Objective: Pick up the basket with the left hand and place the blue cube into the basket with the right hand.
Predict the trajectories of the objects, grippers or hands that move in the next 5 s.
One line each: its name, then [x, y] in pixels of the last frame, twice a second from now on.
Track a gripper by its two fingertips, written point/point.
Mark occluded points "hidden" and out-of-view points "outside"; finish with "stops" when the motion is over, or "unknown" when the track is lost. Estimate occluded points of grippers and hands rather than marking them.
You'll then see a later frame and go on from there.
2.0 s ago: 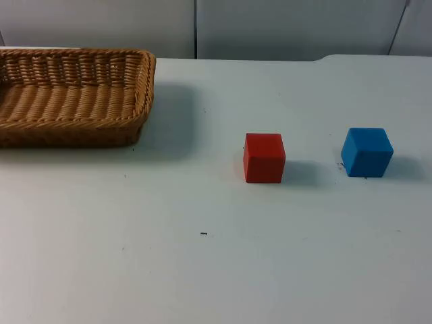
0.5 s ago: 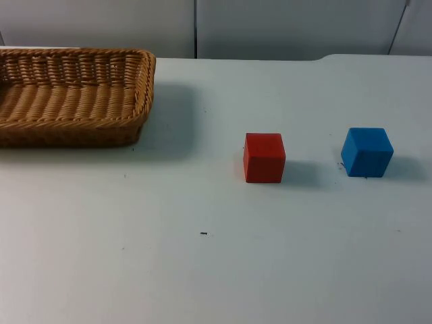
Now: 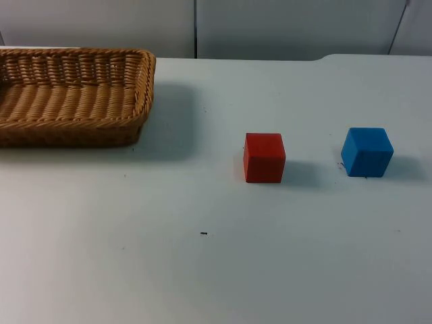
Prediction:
wicker basket: [66, 98] [66, 98] [69, 96] [72, 94] [71, 85] [56, 48] [40, 11] [55, 57] [32, 139] [24, 160] [26, 156]
left gripper: outside [50, 46]/[24, 122] [53, 72]/[36, 126] [57, 99]/[48, 131] [59, 120]/[58, 135] outside outside outside outside outside outside

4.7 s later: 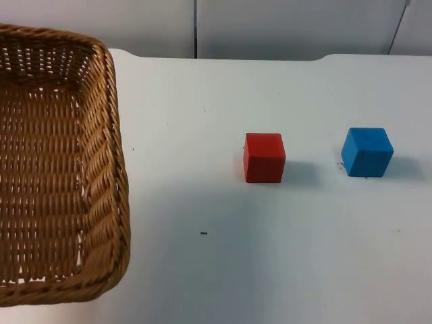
wicker basket: [24, 162] [27, 152] [31, 142] [32, 141] [32, 143] [32, 142] [32, 143] [32, 143] [42, 143] [79, 144] [82, 136]
blue cube: [367, 153] [367, 153] [367, 153] [367, 153] [367, 153] [372, 153] [380, 145] [389, 106] [373, 3] hidden [133, 36]
right gripper: outside outside [402, 65]/[431, 71] [376, 102]/[431, 108] [348, 136]/[420, 145] [347, 150]/[407, 157] [357, 152]/[402, 155] [365, 115]/[414, 116] [349, 6]/[404, 4] outside [115, 49]/[150, 31]

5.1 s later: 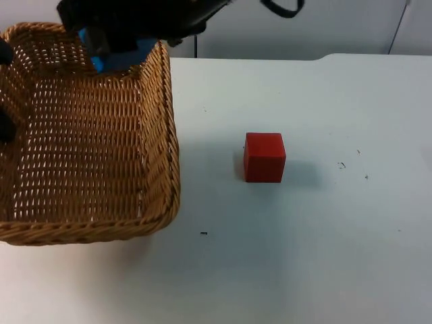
wicker basket: [82, 136] [84, 135] [84, 135] [84, 136] [84, 136] [84, 138] [85, 140] [87, 148] [84, 155] stops
blue cube: [117, 45] [101, 99] [102, 117] [100, 117] [98, 117] [99, 120] [102, 125] [106, 134] [105, 140] [107, 141] [109, 142]
left gripper: [12, 138]/[2, 142] [13, 136]/[3, 140] [13, 136]/[3, 140] [14, 137]/[3, 141] [14, 137]/[3, 141] [18, 138]/[7, 142] [26, 141]/[14, 145] [32, 150]/[20, 154] [33, 148]/[4, 155] [20, 105]/[2, 114] [9, 70]/[0, 81]
right gripper: [98, 57]/[135, 39] [80, 115]/[120, 92] [83, 132]/[122, 110] [74, 113]/[124, 89] [64, 94]/[126, 68] outside outside outside outside outside outside

